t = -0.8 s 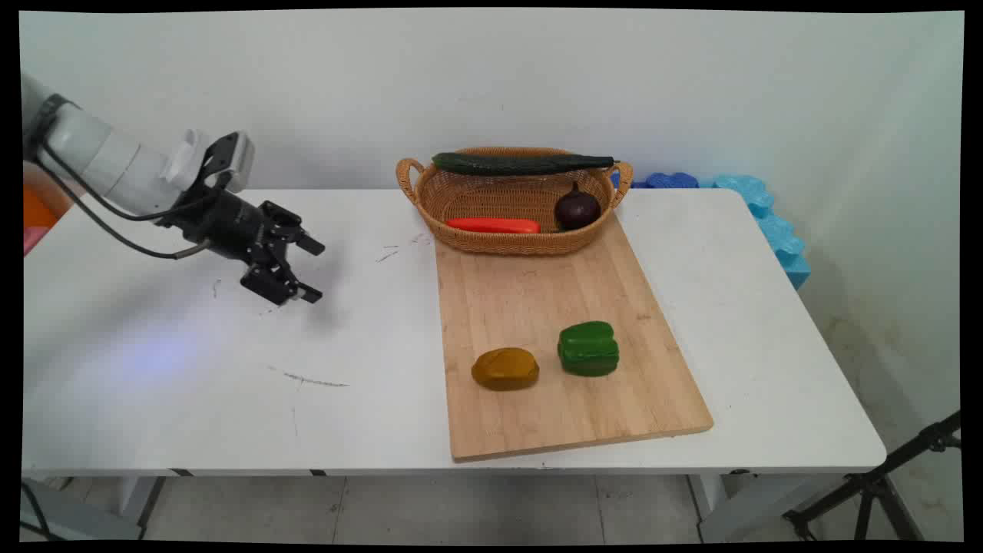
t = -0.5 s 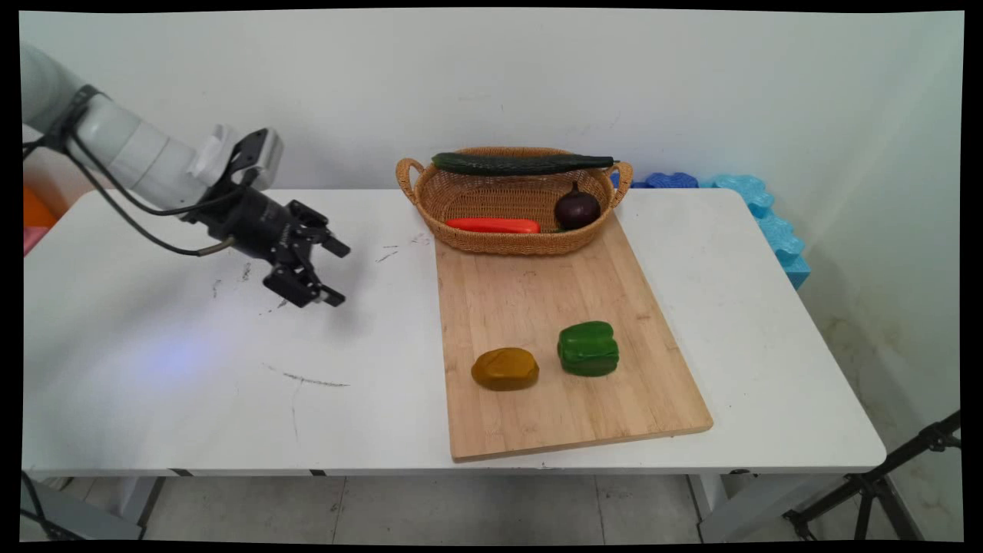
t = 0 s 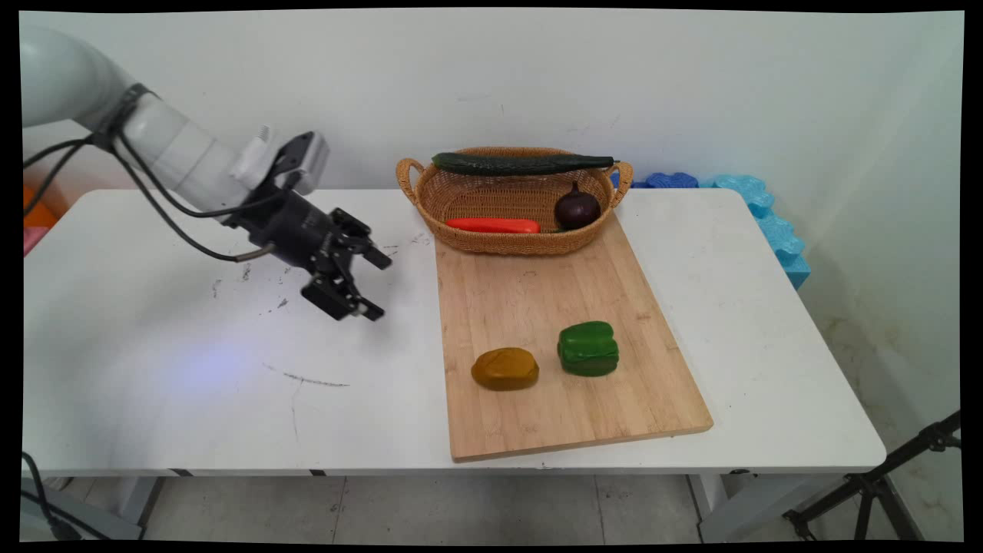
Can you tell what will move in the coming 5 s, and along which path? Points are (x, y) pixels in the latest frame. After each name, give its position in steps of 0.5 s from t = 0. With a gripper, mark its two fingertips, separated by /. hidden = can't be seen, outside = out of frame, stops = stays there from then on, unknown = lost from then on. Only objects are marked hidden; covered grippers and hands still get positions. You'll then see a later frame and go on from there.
yellow-brown potato: (505, 369) (505, 369) (505, 369) (505, 369) (505, 369) (509, 367) (514, 340) (515, 273) (500, 200) (494, 192) (491, 194)
black robot gripper: (389, 263)/(381, 313) (435, 287)/(426, 341) (461, 307)/(455, 360) (486, 326)/(484, 379) (505, 345)/(503, 384) (507, 347)/(510, 382) (510, 321)/(515, 355) (507, 255)/(518, 287) (493, 185)/(506, 213) (493, 178)/(505, 203) (494, 181)/(506, 204)

